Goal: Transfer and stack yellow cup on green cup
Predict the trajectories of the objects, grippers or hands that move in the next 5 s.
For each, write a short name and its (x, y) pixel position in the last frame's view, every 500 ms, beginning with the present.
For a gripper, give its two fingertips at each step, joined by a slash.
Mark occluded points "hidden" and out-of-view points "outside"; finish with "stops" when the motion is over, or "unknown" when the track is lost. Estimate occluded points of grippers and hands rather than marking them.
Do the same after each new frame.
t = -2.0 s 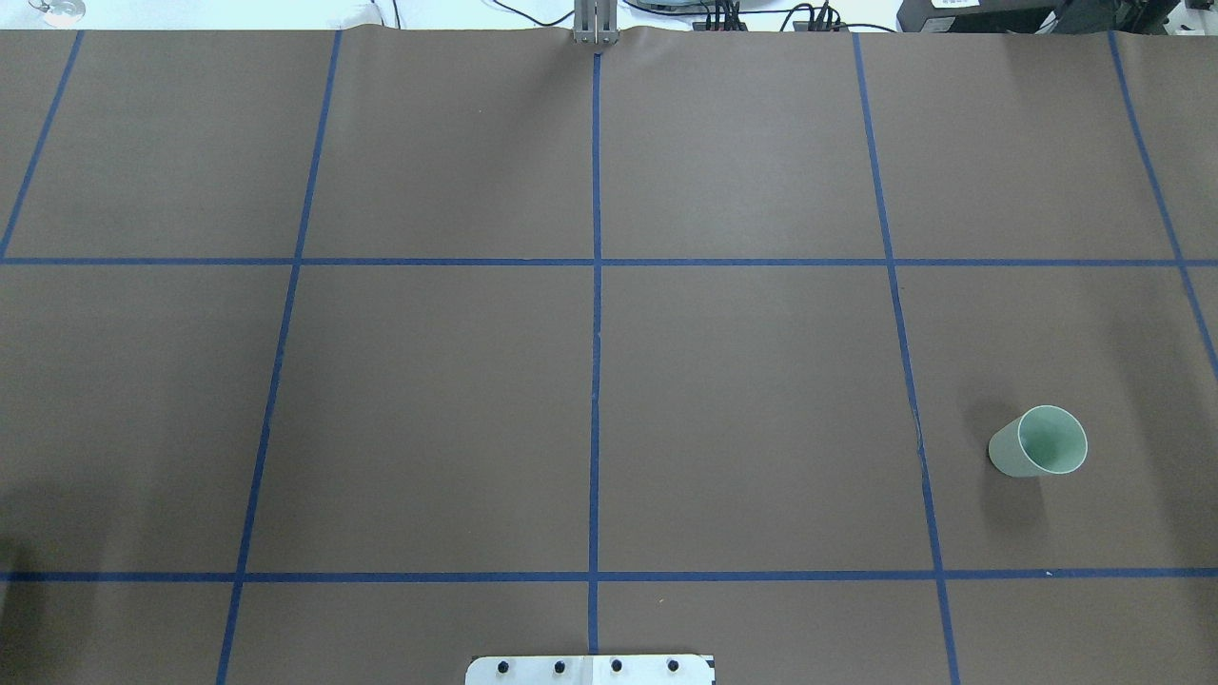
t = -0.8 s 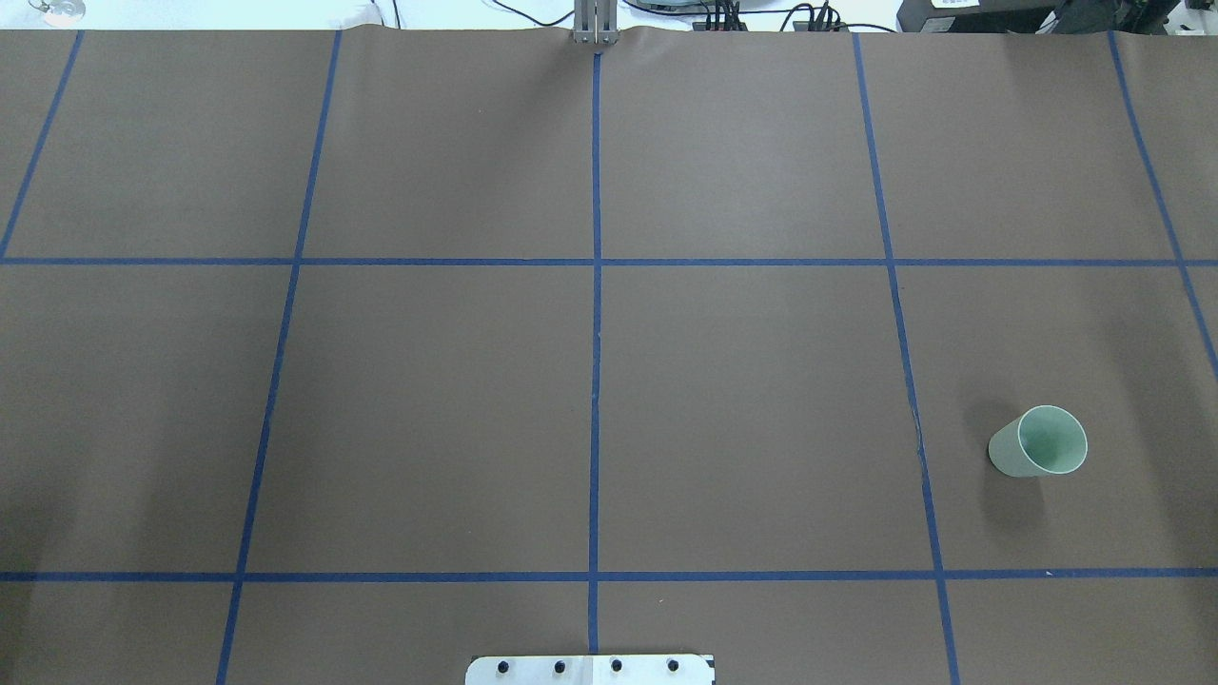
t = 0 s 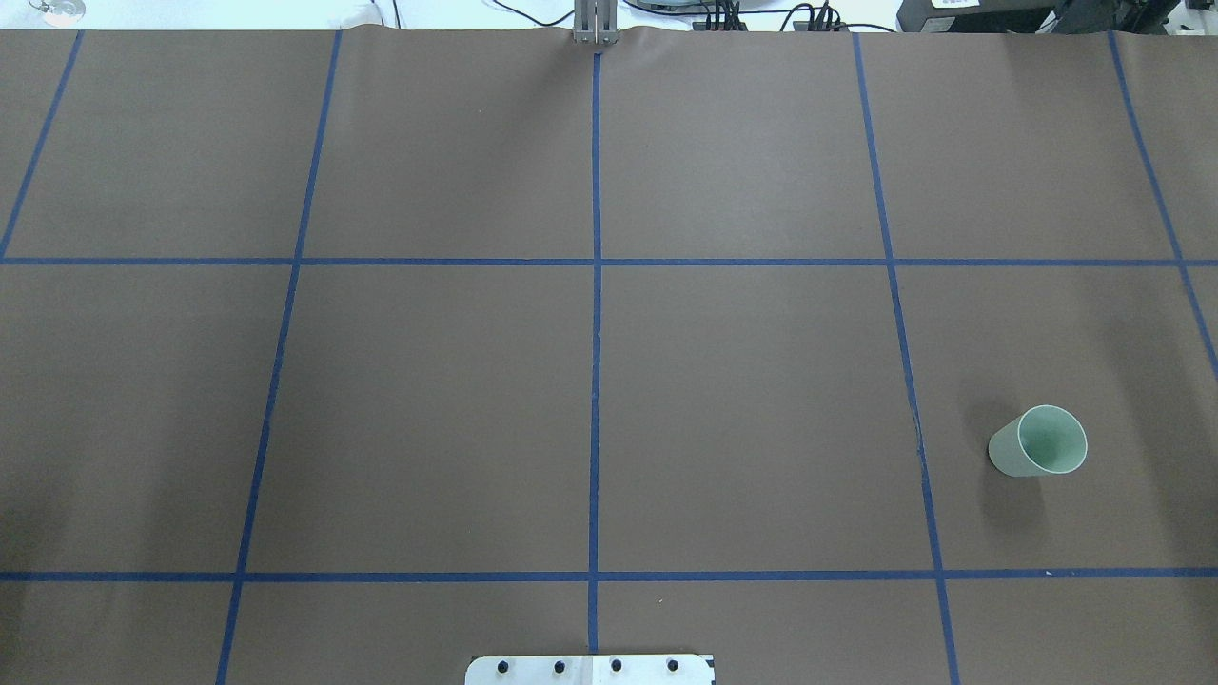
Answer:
yellow cup: hidden hidden hidden hidden hidden (207, 82) (389, 201) (463, 256) (520, 300) (577, 345) (589, 353)
robot's left gripper: outside outside outside outside outside (202, 74)/(257, 78) (400, 195)/(442, 211) (519, 293)/(555, 322) (572, 328)/(603, 363) (583, 338)/(614, 374) (591, 337)/(622, 373)
robot's right gripper: outside outside outside outside (1178, 243)/outside (971, 207)/(1037, 196) (780, 216)/(845, 222) (678, 257)/(744, 266) (603, 295)/(673, 305) (593, 314)/(661, 324) (601, 332)/(648, 338)

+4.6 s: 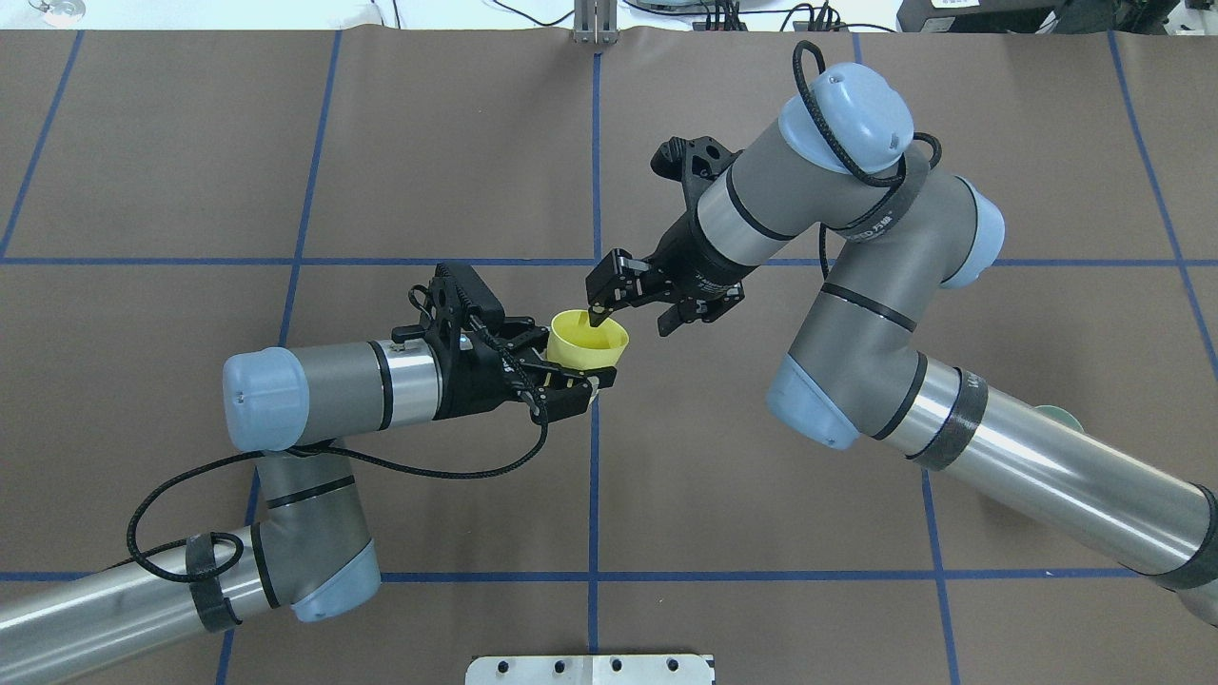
yellow cup: (588, 354) (590, 352) (591, 351) (592, 352) (600, 346) (727, 231) (869, 222) (1007, 267) (1062, 333) (1088, 402) (1083, 411)
robot's left gripper: (584, 338)/(614, 374) (592, 336)/(623, 372) (593, 335)/(624, 371) (593, 336)/(625, 371) (582, 328)/(624, 375) (555, 306)/(600, 343) (433, 199)/(486, 222) (294, 115)/(354, 126) (201, 92)/(266, 103) (146, 81)/(213, 91) (140, 83)/(206, 92)
robot's right gripper: (594, 318)/(659, 328) (601, 334)/(648, 340) (611, 343)/(635, 346) (619, 345)/(623, 346) (621, 341)/(625, 342) (747, 231)/(750, 232) (899, 160)/(902, 160) (1040, 241)/(1044, 240) (1120, 339)/(1124, 337) (1114, 388)/(1117, 387) (1108, 397)/(1111, 396)

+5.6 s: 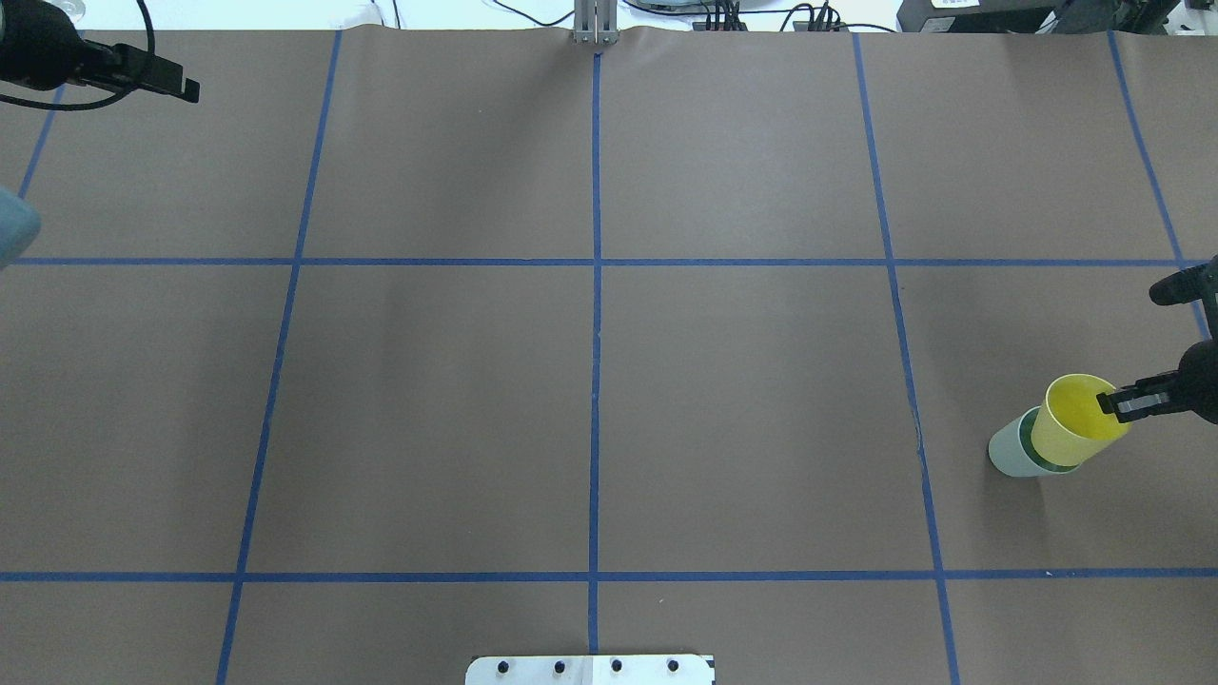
yellow cup: (1079, 419) (1066, 427) (1045, 438) stops
robot's left gripper: (131, 84)/(197, 93) (126, 85)/(193, 94) (52, 76)/(119, 87) outside outside outside outside outside outside stops
robot's right gripper: (1103, 404)/(1106, 403) (1086, 408)/(1101, 403) (1074, 408)/(1139, 388) (1079, 369)/(1153, 352) (1176, 314)/outside outside outside outside outside outside outside

